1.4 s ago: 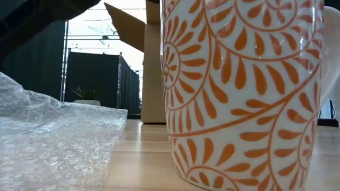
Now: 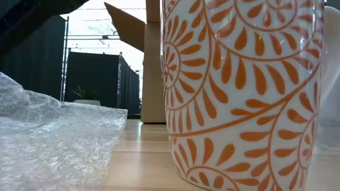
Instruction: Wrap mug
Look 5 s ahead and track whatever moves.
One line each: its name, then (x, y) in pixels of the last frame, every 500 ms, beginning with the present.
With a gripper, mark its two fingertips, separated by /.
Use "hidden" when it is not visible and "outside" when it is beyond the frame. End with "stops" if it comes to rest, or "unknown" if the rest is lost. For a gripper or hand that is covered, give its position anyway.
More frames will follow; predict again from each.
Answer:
cardboard box: (205, 67) (204, 67) (204, 67) (204, 67) (203, 67) (203, 68) (208, 68) (212, 69) (216, 69) stops
left gripper: outside outside outside outside outside (206, 57)/(222, 49) (214, 63)/(229, 55) (222, 69)/(236, 61) (230, 75)/(243, 67) (237, 78)/(249, 70) (237, 73)/(249, 65)

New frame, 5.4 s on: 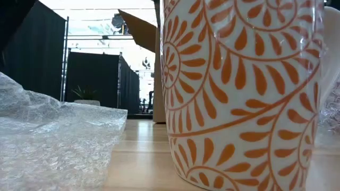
bubble wrap sheet: (330, 110) (330, 110) (330, 110) (330, 110) (330, 110) (330, 110) (330, 110) (330, 109) (331, 104) (332, 96) (333, 87)
left gripper: (228, 58)/(242, 50) (209, 58)/(223, 50) (188, 83)/(203, 75) (195, 68)/(209, 60) (202, 86)/(214, 78) (200, 92)/(211, 84) (209, 91)/(218, 85) (237, 71)/(243, 65) (258, 52)/(263, 47) (269, 39)/(275, 34) (274, 37)/(279, 32)

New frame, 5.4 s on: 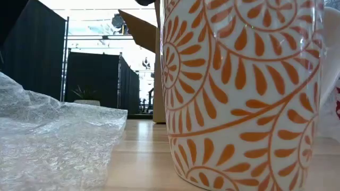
bubble wrap sheet: (333, 86) (333, 86) (333, 86) (333, 86) (333, 87) (334, 88) (335, 89) (334, 91) (334, 102) stops
left gripper: (274, 37)/(279, 32) (274, 37)/(279, 32) (276, 35)/(281, 30) (276, 41)/(282, 36) (268, 64)/(277, 56) (267, 63)/(277, 55) (268, 56)/(279, 48) (268, 56)/(279, 48) (268, 88)/(279, 80) stops

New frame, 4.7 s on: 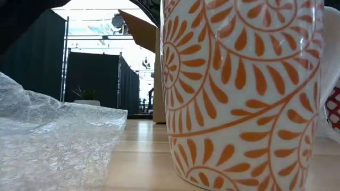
bubble wrap sheet: (334, 102) (333, 105) (333, 108) (334, 108) (336, 95) (333, 107) (332, 107) (335, 98) (335, 98) stops
left gripper: (268, 88)/(279, 80) (268, 88)/(279, 81) (268, 89)/(279, 81) (268, 90)/(279, 82) (268, 90)/(279, 82) (268, 90)/(279, 82) (268, 90)/(279, 82) (266, 61)/(276, 53) (268, 69)/(279, 61) (269, 77)/(280, 70) (271, 82)/(282, 74)

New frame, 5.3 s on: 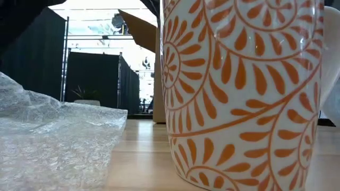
left gripper: (271, 82)/(282, 74) (271, 76)/(282, 68) (271, 79)/(282, 71) (271, 85)/(282, 77) (271, 88)/(282, 80) (271, 85)/(282, 77) (271, 77)/(282, 69) (271, 88)/(282, 80) (271, 94)/(282, 86) stops

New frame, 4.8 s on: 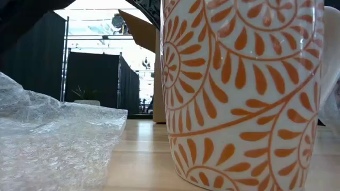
bubble wrap sheet: (335, 101) (335, 101) (338, 94) (339, 93) (339, 93) (339, 93) (339, 95) (339, 95) (339, 93) (339, 93) (338, 97)
left gripper: (271, 94)/(282, 86) (271, 94)/(282, 86) (271, 94)/(282, 86) (271, 94)/(282, 86) (271, 88)/(282, 81) (271, 81)/(282, 73) (271, 69)/(282, 61) stops

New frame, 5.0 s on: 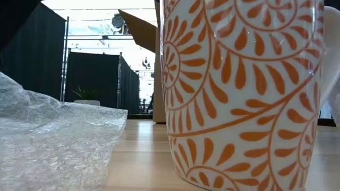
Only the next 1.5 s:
left gripper: (271, 66)/(282, 58) (271, 70)/(282, 62) (271, 74)/(282, 67) (271, 77)/(282, 69)

